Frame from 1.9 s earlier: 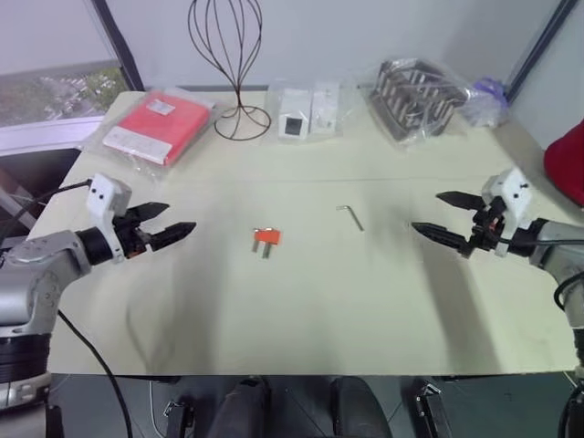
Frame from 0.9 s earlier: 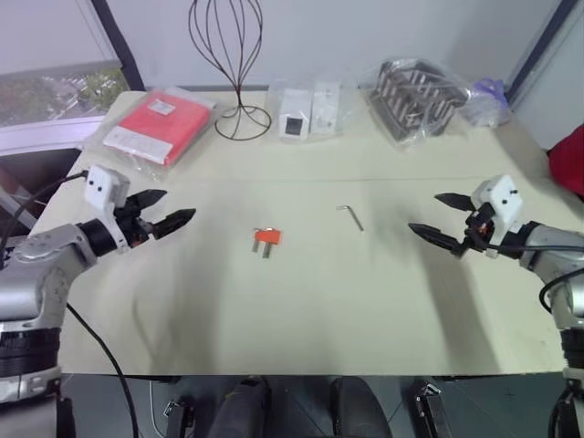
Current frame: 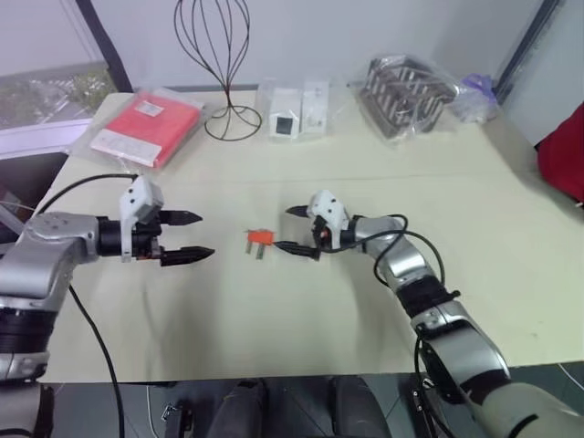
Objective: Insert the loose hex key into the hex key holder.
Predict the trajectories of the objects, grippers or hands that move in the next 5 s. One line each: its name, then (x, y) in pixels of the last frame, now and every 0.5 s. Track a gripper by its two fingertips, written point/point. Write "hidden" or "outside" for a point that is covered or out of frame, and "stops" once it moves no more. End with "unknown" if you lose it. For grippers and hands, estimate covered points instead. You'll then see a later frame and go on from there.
orange hex key holder: (259, 241) (255, 241) (251, 242) (272, 217) (270, 164) (266, 160) (264, 162) (265, 164) (266, 165) (261, 171) (261, 209)
left gripper: (203, 219)/(215, 251) (210, 235)/(224, 267) (212, 230)/(228, 260) (206, 203)/(226, 227) (256, 173)/(270, 195) (264, 153)/(276, 178) (268, 159)/(281, 172) (273, 160)/(284, 169) (277, 162)/(287, 166) (273, 168)/(281, 173) (272, 207)/(280, 212)
right gripper: (285, 211)/(272, 244) (271, 223)/(261, 256) (259, 232)/(255, 246) (276, 207)/(276, 219) (275, 152)/(282, 170) (273, 147)/(278, 167) (271, 149)/(276, 170) (272, 150)/(277, 171) (274, 151)/(278, 172) (294, 153)/(297, 191) (353, 182)/(333, 205)

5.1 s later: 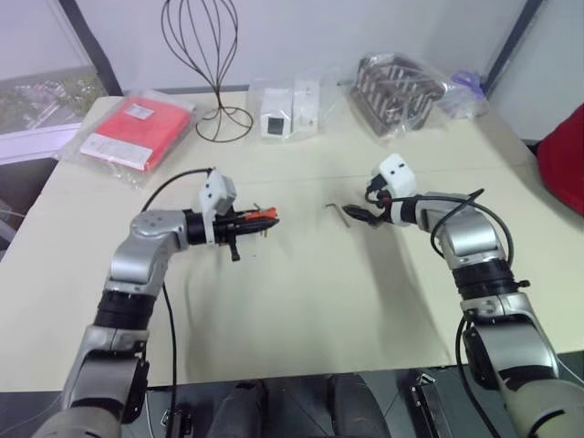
orange hex key holder: (261, 218) (266, 227) (266, 226) (276, 190) (291, 172) (298, 167) (301, 164) (299, 168) (297, 173) (295, 176) (295, 159)
silver hex key: (340, 214) (345, 214) (348, 215) (319, 157) (303, 127) (301, 129) (303, 130) (304, 134) (306, 139) (307, 142) (308, 123)
left gripper: (272, 216)/(280, 221) (277, 225)/(285, 229) (277, 223)/(285, 228) (288, 188)/(296, 192) (304, 171)/(312, 174) (311, 165)/(319, 169) (315, 162)/(323, 165) (312, 167)/(320, 170) (310, 171)/(318, 174) (308, 174)/(316, 178) (308, 158)/(316, 161)
right gripper: (367, 189)/(341, 208) (348, 198)/(333, 216) (345, 205)/(339, 212) (314, 142)/(309, 145) (300, 109)/(297, 110) (298, 111)/(295, 113) (297, 111)/(293, 113) (300, 116)/(297, 118) (304, 121)/(300, 124) (307, 125)/(303, 128) (316, 123)/(303, 127)

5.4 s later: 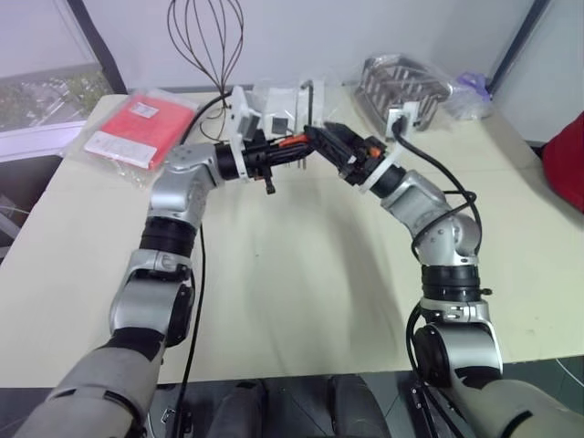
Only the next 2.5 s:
orange hex key holder: (295, 146) (296, 159) (298, 168) (295, 178) (289, 202) (291, 224)
silver hex key: (309, 108) (309, 131) (312, 146) (308, 162) (300, 187) (300, 211)
left gripper: (308, 144)/(316, 147) (308, 157)/(317, 160) (310, 166)/(318, 169) (307, 177)/(315, 180) (302, 201)/(309, 204) (305, 224)/(310, 225)
right gripper: (324, 122)/(304, 127) (319, 121)/(303, 126) (315, 126)/(306, 130) (320, 141)/(313, 148) (340, 162)/(327, 178) (355, 187)/(337, 213)

